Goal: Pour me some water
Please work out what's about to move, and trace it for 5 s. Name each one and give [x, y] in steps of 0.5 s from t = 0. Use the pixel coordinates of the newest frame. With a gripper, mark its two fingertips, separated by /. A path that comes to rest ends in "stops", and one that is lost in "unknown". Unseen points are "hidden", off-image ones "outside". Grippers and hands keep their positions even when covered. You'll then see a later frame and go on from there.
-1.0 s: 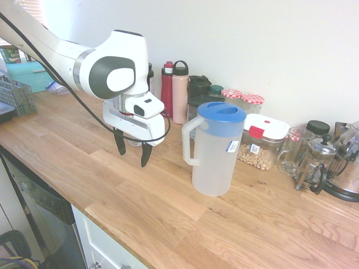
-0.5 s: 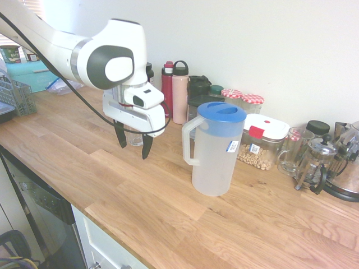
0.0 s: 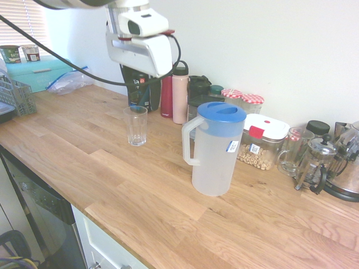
translucent pitcher with blue lid: [215, 149] [215, 149] [215, 149] [215, 149] [215, 149] [217, 146] [220, 143] [195, 113] [163, 98] [147, 99] [151, 107]
gripper: [154, 109]/[135, 100] [184, 107]/[166, 95] [199, 137]/[181, 122] [203, 142]/[185, 128] [199, 140]/[188, 131] [197, 138]/[193, 135] [203, 137]/[201, 136] [188, 101]/[185, 100] [157, 87]/[154, 87] [152, 86]/[150, 87] [150, 88]/[148, 89]

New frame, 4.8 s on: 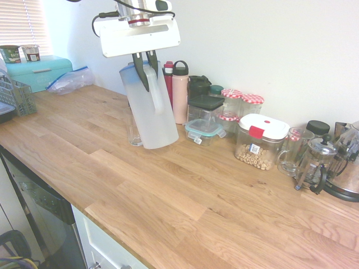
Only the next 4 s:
translucent pitcher with blue lid: [149, 104] [153, 113] [156, 119] [157, 119] [164, 117] [176, 115] [190, 121] [210, 131] [216, 138]
gripper: [154, 86]/[152, 87] [151, 92]/[149, 93] [155, 93]/[153, 94] [155, 96]/[153, 97] [156, 85]/[154, 86] [177, 87]/[174, 88] [185, 113]/[182, 113] [199, 123]/[196, 123] [201, 130]/[199, 129]

